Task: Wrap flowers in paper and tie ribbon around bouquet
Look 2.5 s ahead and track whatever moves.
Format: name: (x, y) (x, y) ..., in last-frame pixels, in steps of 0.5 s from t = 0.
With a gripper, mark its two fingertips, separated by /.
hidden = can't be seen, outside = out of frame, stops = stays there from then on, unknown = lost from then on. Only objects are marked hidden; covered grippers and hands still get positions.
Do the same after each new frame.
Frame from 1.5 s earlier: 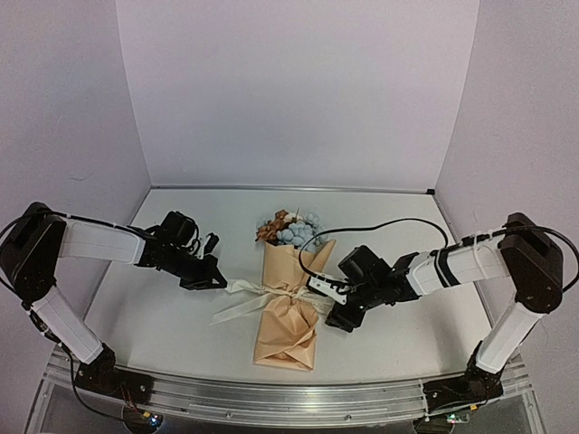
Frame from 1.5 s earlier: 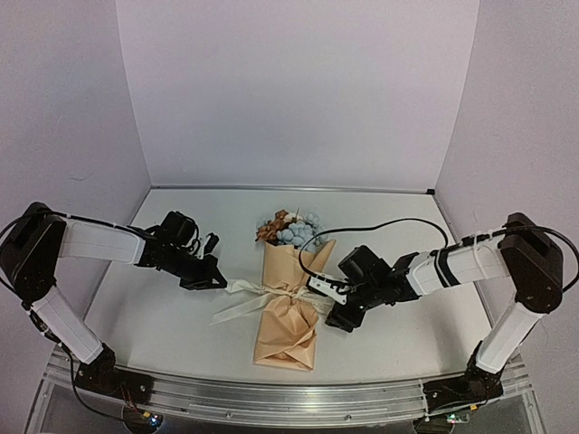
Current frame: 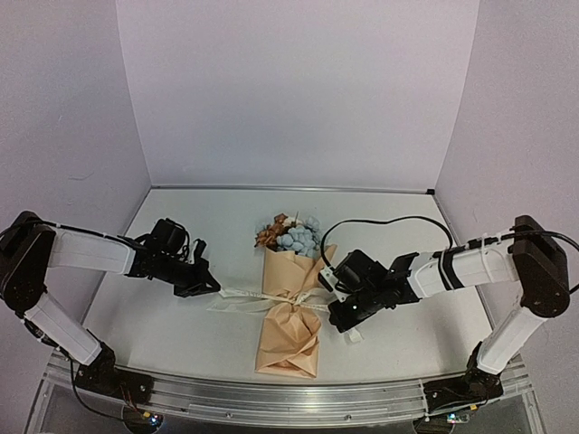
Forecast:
left gripper: (220, 290)/(220, 287) (214, 286)/(221, 280) (208, 281)/(222, 273) (202, 265)/(218, 254) (197, 245)/(213, 233) (192, 225)/(208, 211)
right gripper: (330, 319)/(328, 309) (331, 323)/(339, 317) (332, 327)/(349, 324) (351, 324)/(364, 315) (375, 320)/(379, 302) (399, 315)/(395, 288)

